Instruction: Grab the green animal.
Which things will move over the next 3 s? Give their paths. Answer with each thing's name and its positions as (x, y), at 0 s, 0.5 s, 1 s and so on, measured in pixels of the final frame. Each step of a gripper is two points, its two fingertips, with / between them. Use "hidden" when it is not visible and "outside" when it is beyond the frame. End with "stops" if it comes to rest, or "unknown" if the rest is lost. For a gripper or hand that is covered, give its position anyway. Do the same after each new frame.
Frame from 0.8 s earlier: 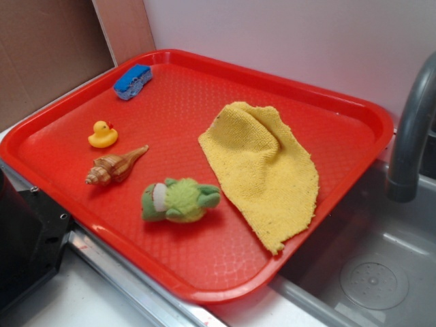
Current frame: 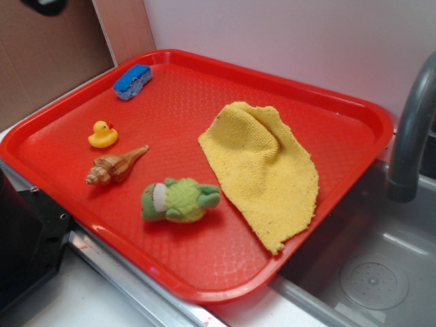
green plush frog: (180, 200) (180, 200) (180, 200) (180, 199) (162, 160) (141, 111) (127, 82)
robot's right gripper: (42, 4)/(69, 18) (130, 44)/(141, 76) (157, 132)/(155, 176) (165, 186)/(168, 236) (167, 201)/(172, 243) (149, 175)/(157, 204) (85, 61)/(108, 74)

